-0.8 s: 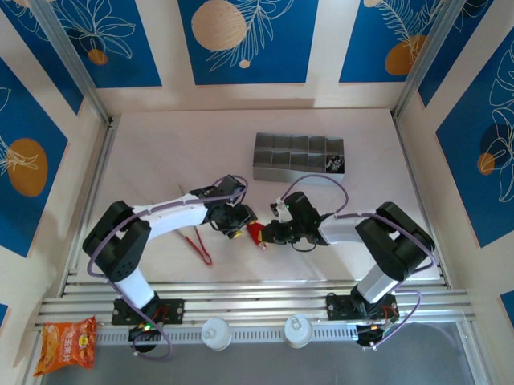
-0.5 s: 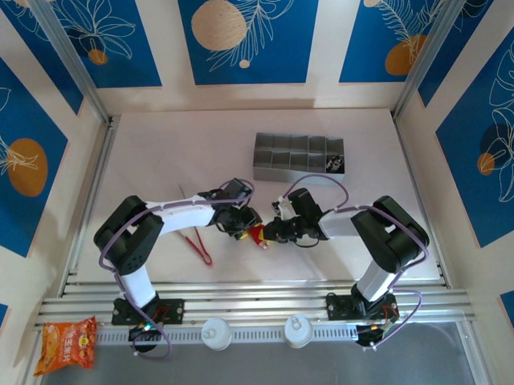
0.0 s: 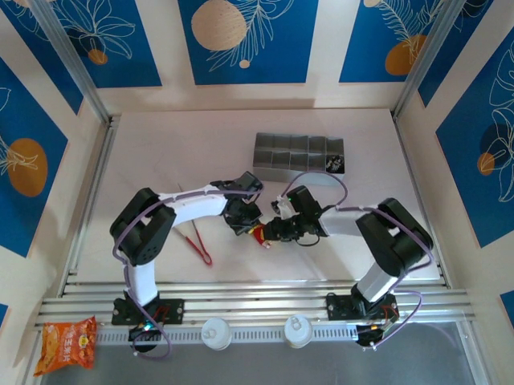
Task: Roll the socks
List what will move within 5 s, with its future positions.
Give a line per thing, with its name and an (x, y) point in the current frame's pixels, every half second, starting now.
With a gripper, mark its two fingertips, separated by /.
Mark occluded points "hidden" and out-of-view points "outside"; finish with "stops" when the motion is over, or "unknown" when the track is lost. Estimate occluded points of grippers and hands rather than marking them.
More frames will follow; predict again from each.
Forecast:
red sock: (259, 236) (257, 240) (256, 238) (255, 235) (253, 235) (249, 239) (243, 243) (241, 243) (254, 227) (278, 200) (301, 173)
robot's left gripper: (255, 229)/(255, 229) (248, 234)/(249, 233) (248, 235)/(249, 234) (248, 232)/(249, 231) (247, 230)/(248, 230) (243, 233)/(244, 233) (234, 239)/(235, 238) (234, 241)/(235, 240) (232, 241)/(233, 241) (229, 230)/(249, 214) (220, 178)/(239, 157)
robot's right gripper: (263, 237)/(267, 237) (262, 251)/(272, 244) (257, 248)/(272, 239) (255, 242)/(269, 239) (254, 238)/(269, 237) (245, 233)/(260, 233) (241, 247)/(258, 244) (240, 251)/(257, 246) (239, 245)/(243, 244) (250, 242)/(252, 241) (290, 186)/(292, 186)

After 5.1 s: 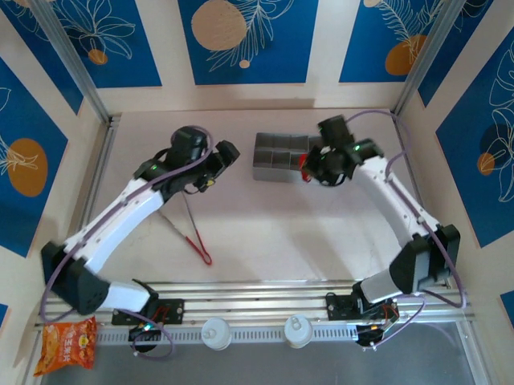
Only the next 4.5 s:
red sock: (306, 168) (315, 161) (316, 164) stops
robot's left gripper: (215, 175)/(236, 156) (177, 180)/(201, 174) (177, 190)/(202, 184) (178, 189)/(203, 183) (175, 189)/(201, 182) (142, 198)/(175, 186) (126, 216)/(159, 212) (135, 199)/(164, 194) (143, 192)/(171, 190) (144, 185)/(172, 183)
robot's right gripper: (305, 171)/(308, 173) (316, 157)/(318, 159) (317, 165)/(318, 167) (311, 158)/(319, 168) (317, 143)/(330, 158) (357, 158)/(386, 177) (341, 204)/(370, 212) (330, 193)/(355, 195) (332, 185)/(358, 186) (323, 177)/(348, 176)

